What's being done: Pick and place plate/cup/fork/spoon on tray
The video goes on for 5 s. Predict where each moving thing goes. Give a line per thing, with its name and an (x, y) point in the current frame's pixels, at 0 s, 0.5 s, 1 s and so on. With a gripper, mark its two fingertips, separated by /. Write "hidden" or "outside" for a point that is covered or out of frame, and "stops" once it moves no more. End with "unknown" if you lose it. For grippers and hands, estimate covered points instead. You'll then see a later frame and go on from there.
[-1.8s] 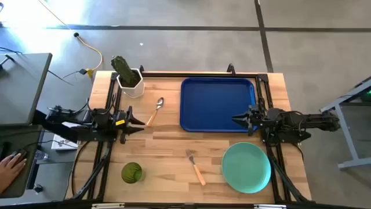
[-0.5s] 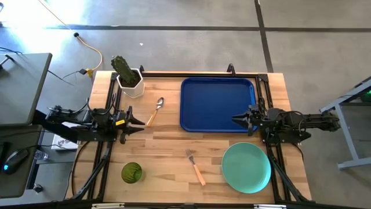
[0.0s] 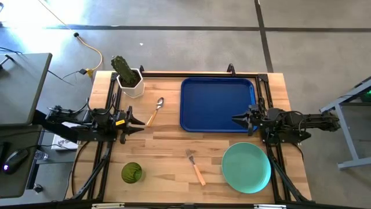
robot's right gripper: (232, 119)/(232, 117) (232, 119)/(232, 117) (232, 119)/(232, 117) (232, 119)/(232, 117) (235, 112)/(234, 110) (244, 100)/(243, 99) (224, 115)/(225, 115) (219, 131)/(221, 131) (221, 150)/(224, 151) (221, 158)/(225, 158) (221, 159)/(224, 159)

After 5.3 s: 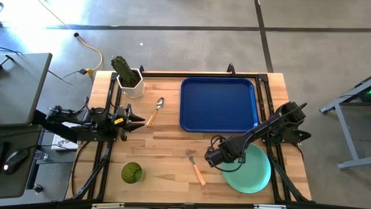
teal round plate: (246, 168) (246, 168) (247, 166) (243, 164) (233, 153) (224, 130) (218, 99) (218, 86) (221, 95) (221, 101) (220, 104)
robot's left gripper: (145, 121)/(145, 125) (145, 121)/(145, 125) (145, 121)/(145, 125) (145, 121)/(145, 125) (145, 121)/(145, 125) (145, 119)/(145, 122) (145, 117)/(145, 121) (145, 113)/(145, 116) stops
robot's right gripper: (221, 159)/(224, 159) (222, 161)/(225, 161) (223, 162)/(223, 162) (220, 162)/(220, 162) (211, 155)/(211, 155) (205, 139)/(205, 139) (207, 117)/(207, 117) (209, 107)/(209, 107) (210, 113)/(210, 113) (207, 116)/(207, 116) (206, 118)/(206, 118)

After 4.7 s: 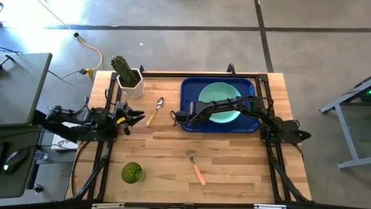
robot's left gripper: (145, 113)/(145, 116) (145, 113)/(145, 116) (145, 113)/(145, 116) (145, 113)/(145, 116) (145, 113)/(145, 116) (145, 113)/(145, 116) (143, 111)/(143, 114) (138, 103)/(139, 106) (139, 95)/(141, 98) (149, 92)/(151, 95) (149, 94)/(154, 97)
robot's right gripper: (206, 117)/(206, 117) (206, 118)/(206, 118) (205, 121)/(205, 121) (204, 121)/(205, 120) (206, 122)/(207, 120) (204, 122)/(206, 120) (198, 118)/(200, 116) (189, 106)/(192, 104) (196, 97)/(199, 95) (205, 84)/(208, 82) (212, 78)/(214, 76)

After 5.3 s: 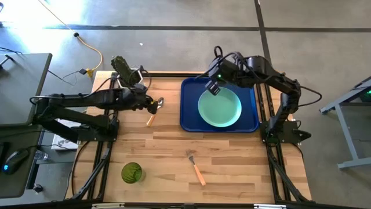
spoon with orange handle: (155, 111) (155, 111) (155, 111) (155, 111) (155, 111) (156, 112) (158, 111) (168, 106) (178, 102) (179, 93) (182, 90)
robot's left gripper: (153, 100)/(157, 102) (152, 109)/(157, 111) (150, 115)/(156, 117) (149, 115)/(154, 117) (150, 116)/(155, 118) (152, 117)/(154, 119) (153, 118)/(154, 118) (162, 114)/(163, 115) (178, 109)/(180, 109) (181, 98)/(182, 98) (181, 98)/(183, 98)
robot's right gripper: (215, 72)/(218, 70) (218, 67)/(221, 64) (218, 67)/(221, 64) (218, 68)/(220, 66) (218, 68)/(220, 66) (218, 68)/(220, 66) (218, 68)/(220, 66) (218, 68)/(220, 66) (217, 68)/(220, 66) (218, 68)/(220, 66) (222, 61)/(225, 59)

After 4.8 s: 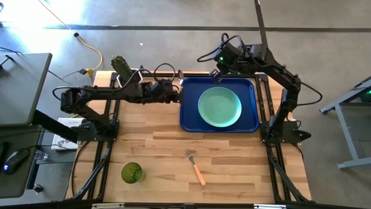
spoon with orange handle: (180, 88) (185, 93) (187, 100) (187, 104) (188, 107) stops
robot's left gripper: (180, 96)/(181, 96) (186, 100)/(187, 101) (187, 107)/(188, 107) (187, 112)/(189, 112) (187, 114)/(188, 114) (186, 114)/(188, 113) (186, 114)/(189, 114) (189, 116)/(191, 116) (192, 118)/(194, 118) (192, 108)/(193, 109) (176, 101)/(176, 104)
robot's right gripper: (220, 64)/(223, 62) (223, 59)/(226, 58) (226, 57)/(229, 55) (227, 56)/(229, 54) (227, 56)/(229, 54) (227, 56)/(229, 54) (227, 56)/(229, 54) (227, 56)/(229, 54) (225, 59)/(227, 57) (216, 71)/(219, 69) (208, 93)/(211, 91)

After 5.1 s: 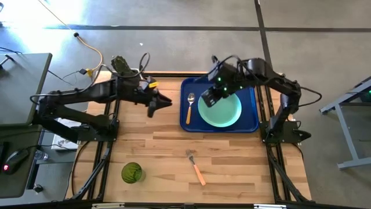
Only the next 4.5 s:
fork with orange handle: (196, 167) (196, 167) (196, 167) (196, 167) (196, 167) (196, 167) (194, 165) (192, 162) (189, 155) (186, 141)
robot's left gripper: (172, 101)/(172, 104) (162, 102)/(162, 105) (161, 104)/(161, 107) (161, 107)/(161, 110) (161, 107)/(161, 110) (161, 109)/(160, 112) stops
robot's right gripper: (208, 97)/(210, 96) (202, 120)/(206, 117) (197, 142)/(202, 138) (199, 164)/(204, 160) (196, 172)/(201, 168) (195, 173)/(200, 169) (196, 175)/(198, 173) (195, 172)/(196, 172) (189, 164)/(190, 163) (183, 148)/(184, 147)

